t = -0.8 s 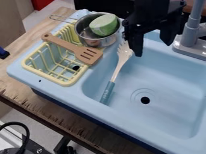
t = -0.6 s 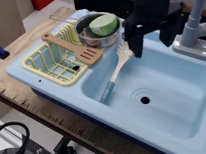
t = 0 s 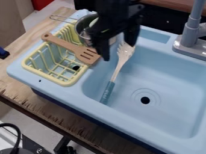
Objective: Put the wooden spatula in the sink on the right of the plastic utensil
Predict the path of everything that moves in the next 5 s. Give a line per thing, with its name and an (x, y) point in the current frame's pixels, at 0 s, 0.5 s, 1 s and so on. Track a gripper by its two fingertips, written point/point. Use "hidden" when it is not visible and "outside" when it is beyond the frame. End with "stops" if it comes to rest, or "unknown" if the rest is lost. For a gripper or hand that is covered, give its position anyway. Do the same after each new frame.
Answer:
wooden slotted spatula: (77, 50) (77, 50) (77, 50) (77, 50) (77, 50) (77, 50) (76, 50) (74, 51) (73, 53) (74, 55) (97, 63)
black robot gripper: (107, 60)/(132, 46) (73, 63)/(98, 48) (54, 65)/(79, 49) (53, 59)/(71, 41) (53, 57)/(69, 39) (53, 58)/(68, 40) (51, 58)/(65, 42) (50, 58)/(61, 44) (53, 54)/(60, 47) (53, 56)/(60, 48) (73, 64)/(79, 56)

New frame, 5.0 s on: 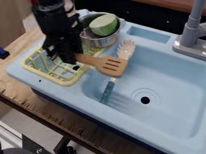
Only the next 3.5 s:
wooden slotted spatula: (97, 63) (123, 73) (145, 76) (160, 76) (163, 85) (164, 93) stops
black robot gripper: (73, 64)/(79, 56) (98, 75)/(103, 66) (121, 79)/(125, 70) (137, 80)/(141, 70) (142, 84)/(147, 72) (143, 86)/(150, 71) (139, 83)/(148, 63) (134, 78)/(146, 59)

